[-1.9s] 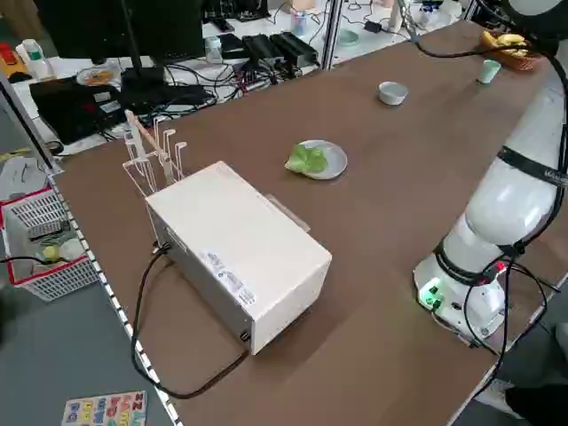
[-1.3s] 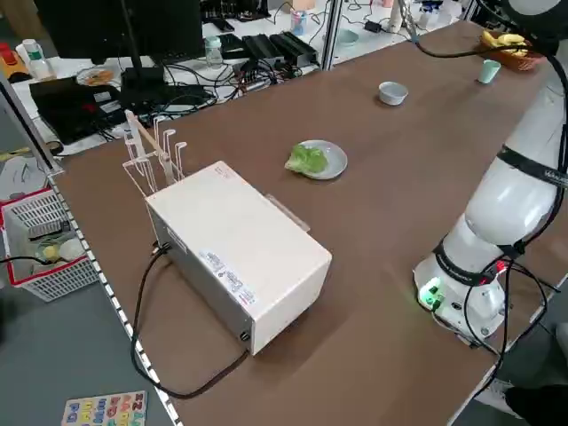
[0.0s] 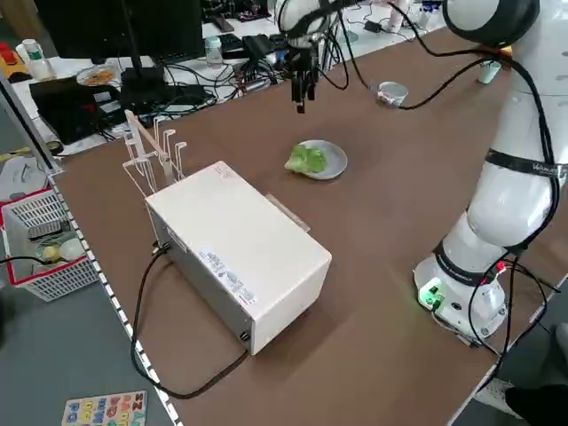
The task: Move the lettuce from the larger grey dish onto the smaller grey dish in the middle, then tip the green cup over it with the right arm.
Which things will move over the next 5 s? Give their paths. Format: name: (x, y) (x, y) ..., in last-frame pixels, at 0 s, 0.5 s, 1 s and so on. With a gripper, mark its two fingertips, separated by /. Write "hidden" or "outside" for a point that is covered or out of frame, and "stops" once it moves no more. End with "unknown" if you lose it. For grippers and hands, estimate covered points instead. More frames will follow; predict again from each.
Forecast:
green lettuce leaf: (306, 160) (307, 160) (307, 161) (306, 161) (330, 138) (359, 108) (389, 79) (390, 82) stops
black robot gripper: (301, 113)/(311, 99) (298, 138)/(305, 127) (295, 164)/(300, 154) (296, 162)/(299, 157) (322, 136)/(324, 132) (353, 105)/(356, 101) (385, 74)/(388, 70) (387, 77)/(391, 73) (389, 81)/(394, 75) (390, 82)/(396, 74) (389, 68)/(395, 59)

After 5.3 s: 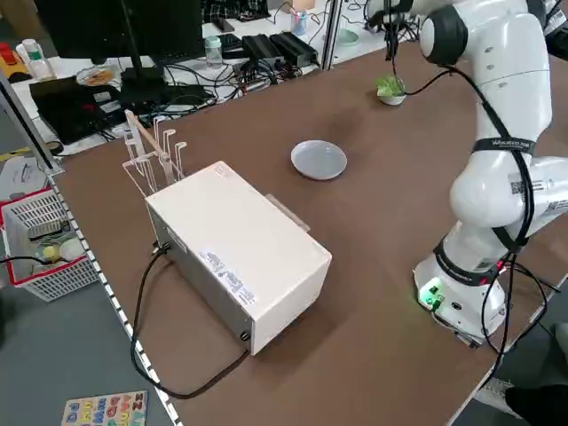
green cup: hidden hidden hidden (482, 68) (471, 60) (460, 52) (448, 46) (436, 51) (424, 56) (416, 61) (414, 67)
black robot gripper: (388, 60)/(394, 50) (423, 65)/(429, 54) (458, 69)/(463, 59) (484, 71)/(488, 61) (472, 63)/(476, 54) (460, 55)/(464, 46) (449, 49)/(452, 41) (438, 53)/(438, 45) (426, 57)/(425, 50) (420, 61)/(417, 54) (419, 66)/(415, 59)

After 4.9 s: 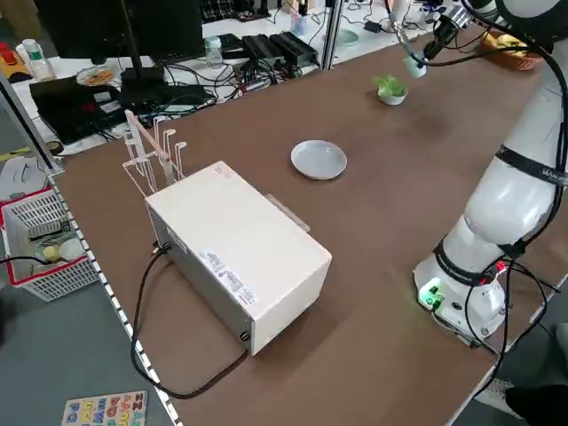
black robot gripper: (419, 65)/(415, 59) (417, 70)/(414, 63) (416, 71)/(413, 64) (414, 72)/(412, 65) (414, 72)/(413, 65) (413, 73)/(414, 66) (412, 72)/(416, 66) (412, 73)/(418, 68) (412, 75)/(421, 70) stops

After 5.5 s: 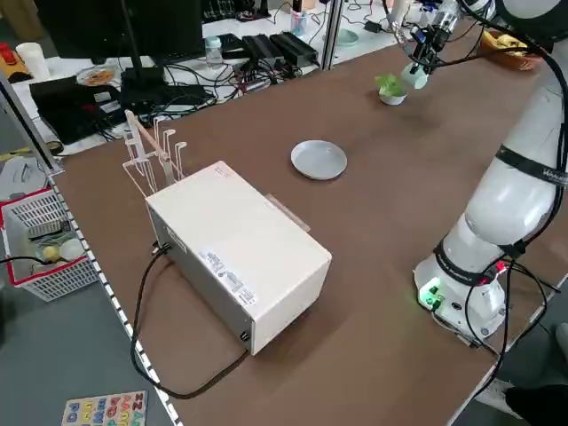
green cup: (414, 76) (414, 73) (415, 69) (417, 64) (421, 60) (436, 59) (451, 59) (465, 59) (478, 60) (485, 64) (486, 69)
black robot gripper: (412, 74)/(424, 73) (410, 70)/(423, 70) (412, 67)/(422, 64) (417, 64)/(421, 58) (423, 61)/(423, 53) (438, 61)/(438, 52) (453, 60)/(453, 51) (467, 62)/(467, 53) (481, 63)/(481, 54) (488, 68)/(489, 59) (489, 72)/(490, 63)

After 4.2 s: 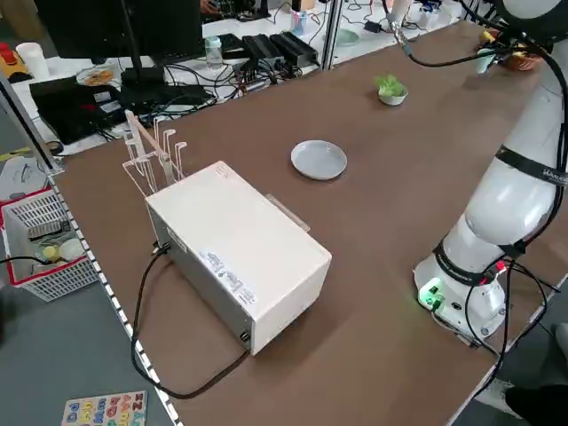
black robot gripper: (486, 64)/(487, 55) (489, 71)/(489, 62) (490, 72)/(490, 63) (493, 74)/(487, 61) (495, 75)/(485, 59) outside outside outside outside outside outside

